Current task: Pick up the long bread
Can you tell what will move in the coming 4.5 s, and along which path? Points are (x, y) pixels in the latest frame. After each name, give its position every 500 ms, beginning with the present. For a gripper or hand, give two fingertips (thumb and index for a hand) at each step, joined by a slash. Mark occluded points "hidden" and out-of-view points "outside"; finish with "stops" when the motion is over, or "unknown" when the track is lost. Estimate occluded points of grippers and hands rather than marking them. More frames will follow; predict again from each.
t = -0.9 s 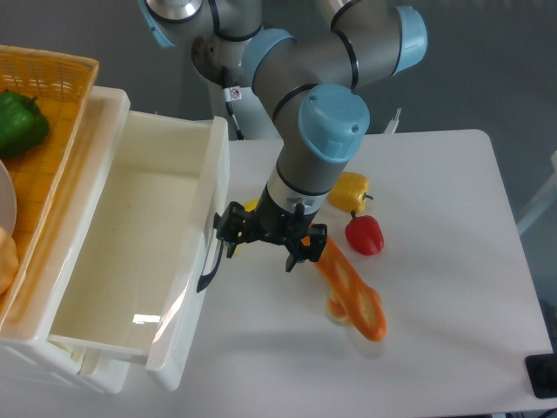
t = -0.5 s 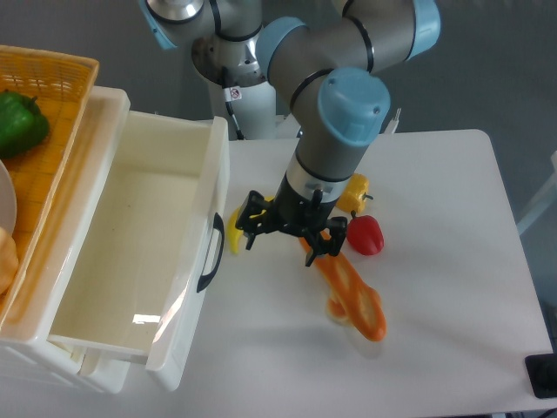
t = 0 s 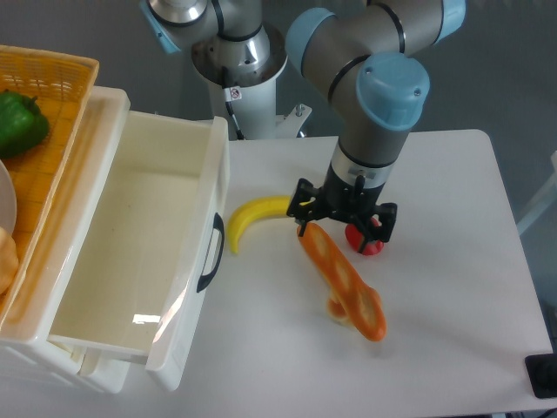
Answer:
white drawer cabinet: (109, 241) (109, 241) (109, 241) (108, 241) (105, 240) (98, 237) (91, 233) (91, 227) stops
orange wicker basket: (33, 157) (33, 157) (33, 157) (33, 157) (31, 155) (26, 152) (21, 148) stops
green bell pepper: (19, 124) (19, 124) (19, 124) (19, 123) (17, 122) (11, 118) (7, 113) stops
human hand: outside outside (102, 410)/(134, 363) (88, 387)/(115, 358) (88, 386)/(111, 356) (79, 383)/(101, 353) (73, 378)/(94, 348) (76, 373)/(97, 342) outside outside
gripper: (360, 246)/(306, 231) (384, 242)/(332, 228) (381, 251)/(332, 239) (384, 258)/(338, 251) (378, 265)/(333, 258) (371, 273)/(327, 268) (359, 277)/(332, 274) (342, 276)/(342, 276) (345, 271)/(345, 271) (341, 261)/(341, 261)

